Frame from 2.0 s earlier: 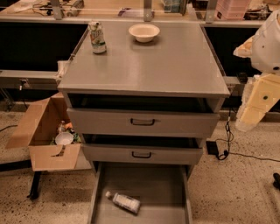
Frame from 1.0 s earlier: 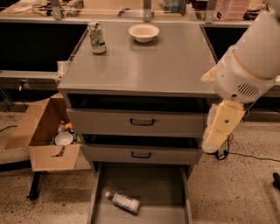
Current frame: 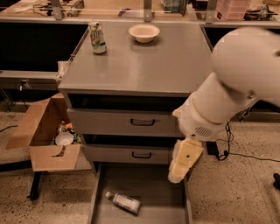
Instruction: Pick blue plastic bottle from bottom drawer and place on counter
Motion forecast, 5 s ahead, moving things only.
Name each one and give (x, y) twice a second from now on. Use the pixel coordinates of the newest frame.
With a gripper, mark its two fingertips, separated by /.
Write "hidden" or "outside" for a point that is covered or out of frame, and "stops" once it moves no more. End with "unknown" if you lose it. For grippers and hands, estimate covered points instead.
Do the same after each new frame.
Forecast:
white robot gripper with yellow fingers: (174, 180)/(174, 113) (159, 197)/(159, 138) (146, 217)/(148, 165) (143, 217)/(146, 166) (137, 218)/(141, 171) (133, 219)/(138, 175) (132, 219)/(136, 180) (128, 218)/(134, 183) (126, 217)/(133, 183) (125, 216)/(131, 185) (123, 214)/(128, 190)

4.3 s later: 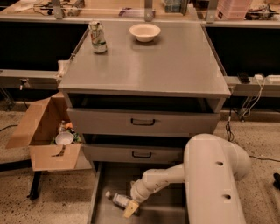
clear plastic bottle with blue label: (125, 202) (125, 202) (124, 202) (124, 202) (122, 200) (120, 199) (122, 199) (123, 199) (120, 196) (117, 193) (117, 190)
white robot gripper with yellow fingers: (126, 217)/(132, 184) (124, 214)/(129, 188) (122, 212)/(127, 193) (121, 210)/(124, 195) (120, 208)/(124, 193) (120, 207)/(123, 191) (122, 207)/(124, 191) (123, 206)/(125, 190) (120, 204)/(120, 187) (117, 201)/(116, 184) (117, 199)/(116, 181)

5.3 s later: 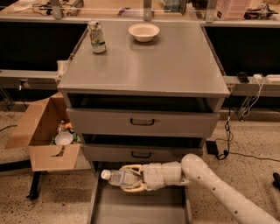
clear plastic bottle with blue label: (125, 179) (130, 175) (140, 163) (153, 147) (160, 129) (165, 111) (171, 92) (175, 82) (176, 79) (178, 75) (180, 68)
white robot gripper with yellow fingers: (122, 189)/(122, 169) (128, 186)/(127, 164) (139, 175)/(138, 151) (151, 160)/(151, 134) (158, 142)/(159, 116) (162, 123)/(164, 97) (167, 104)/(169, 79) (172, 93)/(173, 68) (173, 89)/(175, 66) (174, 84)/(177, 63) (176, 75)/(179, 57)

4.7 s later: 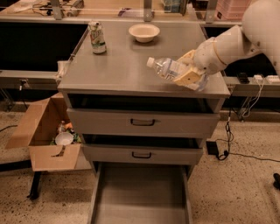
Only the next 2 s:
clear plastic bottle with blue label: (179, 74) (181, 66) (183, 57) (184, 52) (183, 55)
white robot gripper with yellow fingers: (175, 82)/(177, 62) (176, 72)/(179, 55) (178, 63)/(181, 47) (178, 58)/(182, 43) (177, 61)/(181, 44)

